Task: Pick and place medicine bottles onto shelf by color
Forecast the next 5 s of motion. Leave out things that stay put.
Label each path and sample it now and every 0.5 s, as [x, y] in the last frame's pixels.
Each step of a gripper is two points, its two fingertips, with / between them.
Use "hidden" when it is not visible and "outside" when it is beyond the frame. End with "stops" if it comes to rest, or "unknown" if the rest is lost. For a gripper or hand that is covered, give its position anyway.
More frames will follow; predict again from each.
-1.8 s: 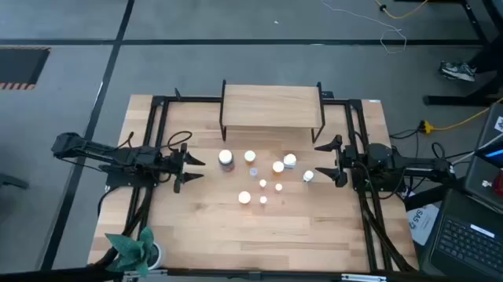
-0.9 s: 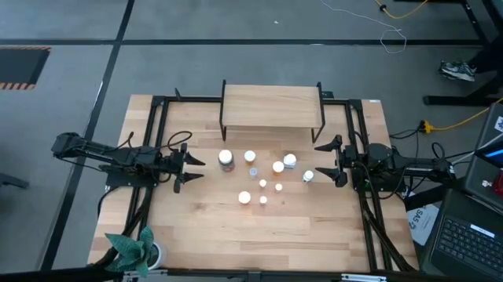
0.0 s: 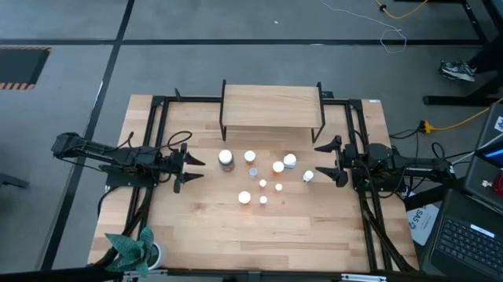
small white medicine bottle: [308, 177] [308, 177] [308, 177] [308, 177] [308, 177] hidden hidden hidden hidden hidden [309, 196]
robot's left gripper: [205, 165]/[204, 175] [205, 165]/[204, 175] [205, 163]/[204, 173] [205, 155]/[205, 165] stops
robot's right gripper: [316, 167]/[314, 150] [321, 171]/[314, 158] [334, 165]/[322, 151] [323, 156]/[319, 135] [295, 156]/[299, 137] [288, 171]/[292, 152] [303, 180]/[309, 163] [306, 180]/[311, 163] [307, 178]/[310, 168] [306, 168]/[306, 167] [310, 177]/[311, 173]

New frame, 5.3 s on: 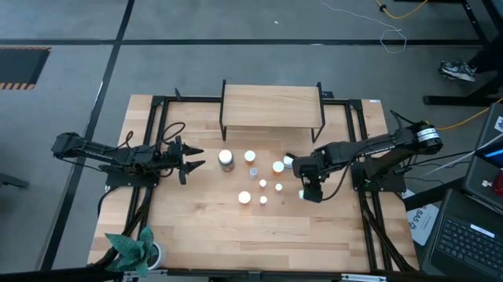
small white medicine bottle: [308, 194] [308, 194] hidden hidden hidden [293, 106] [293, 97] [300, 91] stops
robot's right gripper: [307, 191]/[308, 181] [304, 201]/[304, 187] [301, 203]/[301, 191] [301, 199]/[301, 192] [292, 161]/[294, 153] [285, 105]/[290, 99] [280, 104]/[284, 99] [294, 87]/[299, 84] [292, 87]/[302, 82] [289, 85]/[297, 77] [283, 158]/[279, 145]

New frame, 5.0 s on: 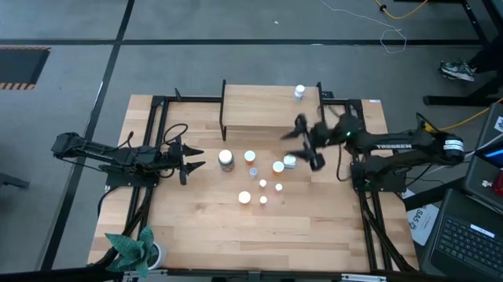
white bottle with blue label: [289, 161] [289, 161] [289, 161] [290, 161] [290, 161] hidden hidden [288, 161] [286, 161] [282, 131] [275, 91]
robot's right gripper: [285, 155]/[280, 141] [282, 174]/[283, 162] [278, 173]/[279, 160] [295, 169]/[297, 157] [291, 170]/[294, 157] [289, 171]/[292, 156] [290, 165]/[293, 151] [289, 166]/[291, 153] [288, 163]/[290, 156] [271, 131]/[273, 122] [276, 92]/[279, 83]

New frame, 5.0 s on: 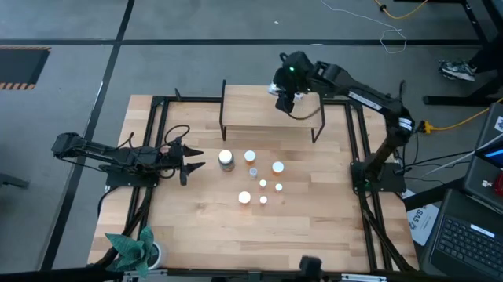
robot's right gripper: [276, 92]/[279, 84] [275, 99]/[278, 90] [271, 92]/[276, 76] [277, 145]/[273, 130] [292, 177]/[290, 159] [278, 175]/[276, 157] [286, 171]/[286, 154] [276, 169]/[279, 152] [275, 176]/[275, 160] [277, 176]/[278, 161] [277, 173]/[278, 163]

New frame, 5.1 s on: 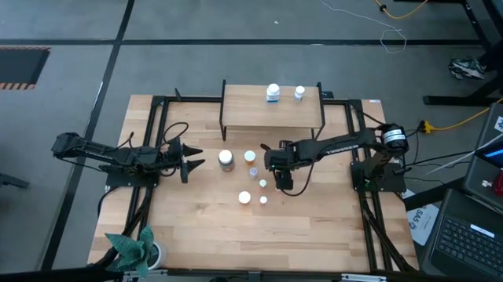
robot's right gripper: [278, 172]/[278, 163] [289, 137]/[291, 126] [307, 110]/[311, 100] [311, 103]/[316, 95] [309, 107]/[314, 99] [309, 107]/[314, 99] [309, 106]/[315, 96] [305, 97]/[314, 85] [292, 114]/[294, 104] [275, 151]/[281, 137] [273, 184]/[275, 168]

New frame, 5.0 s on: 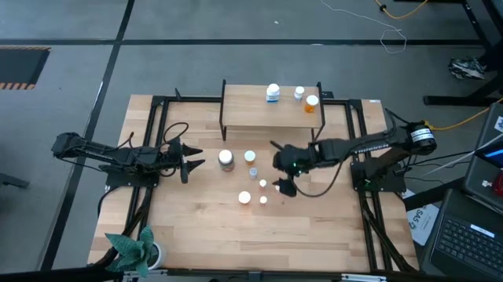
tiny white-capped bottle: [278, 188] [278, 188] hidden hidden hidden hidden hidden hidden hidden hidden [283, 107]
robot's right gripper: [273, 184]/[275, 168] [277, 195]/[278, 179] [277, 195]/[278, 183] [277, 192]/[278, 186] [275, 168]/[276, 162] [291, 113]/[294, 108] [288, 109]/[291, 104] [281, 109]/[284, 105] [279, 109]/[284, 102] [265, 124]/[267, 116] [275, 148]/[276, 138]

